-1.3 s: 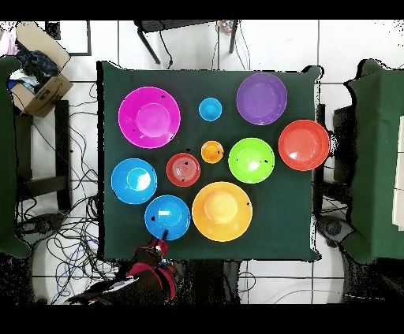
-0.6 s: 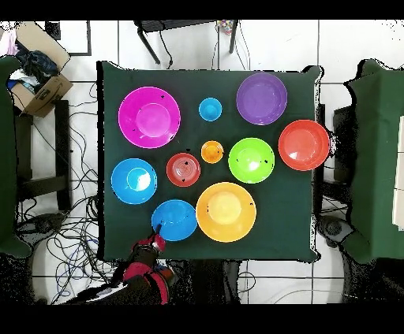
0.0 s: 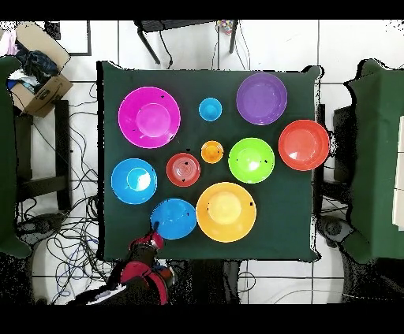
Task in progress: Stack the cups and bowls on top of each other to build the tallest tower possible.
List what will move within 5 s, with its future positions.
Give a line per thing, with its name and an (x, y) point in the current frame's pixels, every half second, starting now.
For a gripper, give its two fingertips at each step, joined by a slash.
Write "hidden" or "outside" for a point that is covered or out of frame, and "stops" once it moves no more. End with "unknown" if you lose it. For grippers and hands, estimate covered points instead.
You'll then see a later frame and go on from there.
blue bowl: (174, 219) (170, 216) (171, 219) (178, 215) (179, 198) (175, 183) (175, 179) (181, 180) (185, 178) (184, 176) (179, 176)
gripper: (154, 223)/(154, 223) (148, 219)/(148, 219) (150, 223)/(150, 223) (158, 216)/(158, 216) (156, 196)/(156, 196) (152, 183)/(152, 183) (153, 179)/(153, 179) (160, 181)/(160, 181) (165, 177)/(165, 177) (161, 174)/(161, 174) (155, 176)/(155, 176)

